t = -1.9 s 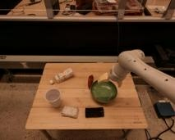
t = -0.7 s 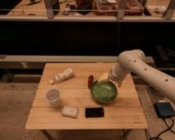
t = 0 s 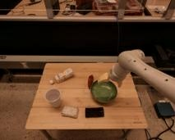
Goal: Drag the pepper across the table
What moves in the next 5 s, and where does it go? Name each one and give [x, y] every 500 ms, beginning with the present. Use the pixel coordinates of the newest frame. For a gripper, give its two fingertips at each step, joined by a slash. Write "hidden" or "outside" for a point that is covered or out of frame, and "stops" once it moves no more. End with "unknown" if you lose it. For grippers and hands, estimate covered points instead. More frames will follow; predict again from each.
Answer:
red pepper: [91, 82] [91, 82] [91, 82] [91, 82] [91, 82] [91, 82] [91, 82] [88, 82] [84, 82] [81, 83] [77, 88]
robot's right gripper: [116, 85]/[98, 82] [115, 77]/[98, 75] [113, 67]/[96, 68] [105, 70]/[89, 72] [99, 73]/[84, 76] [96, 75]/[81, 79] [95, 78]/[81, 82] [89, 80]/[83, 81] [85, 77]/[80, 79] [81, 80]/[76, 82] [77, 84]/[72, 86]

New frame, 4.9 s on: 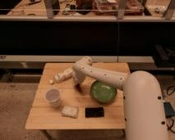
red pepper: [78, 87] [74, 91] [72, 96] [70, 100] [67, 103] [64, 106] [60, 110] [56, 114] [53, 117] [50, 120] [48, 123]
clear plastic cup: [54, 98] [54, 98] [53, 98] [53, 98] [52, 98] [48, 100] [44, 100] [40, 101] [37, 101] stops
robot's right gripper: [78, 83]/[73, 85] [74, 87]/[69, 89] [70, 92]/[65, 94] [68, 95]/[63, 98] [65, 98]/[60, 101] [61, 100]/[56, 104] [56, 105]/[51, 108] [53, 108]/[47, 112] [49, 111]/[43, 115] [45, 113]/[39, 118] [43, 116]/[37, 121]

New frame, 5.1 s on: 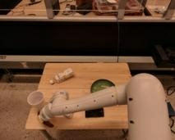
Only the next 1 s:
red pepper: [48, 123] [45, 126] [46, 123]
robot's right gripper: [43, 116]/[36, 121] [40, 120]/[33, 126] [42, 119]/[34, 124]

